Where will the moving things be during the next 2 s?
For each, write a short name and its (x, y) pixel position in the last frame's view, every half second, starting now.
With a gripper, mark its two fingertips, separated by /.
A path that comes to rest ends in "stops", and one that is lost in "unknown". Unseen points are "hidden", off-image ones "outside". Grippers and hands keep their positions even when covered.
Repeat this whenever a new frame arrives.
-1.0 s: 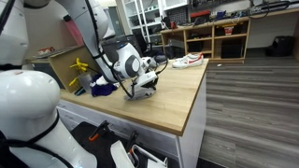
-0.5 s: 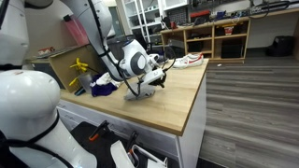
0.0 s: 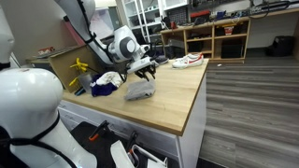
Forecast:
gripper: (154, 78)/(149, 80) (145, 70)/(133, 74) (134, 65)/(122, 67) (129, 56)/(117, 58) (120, 46)/(108, 48)

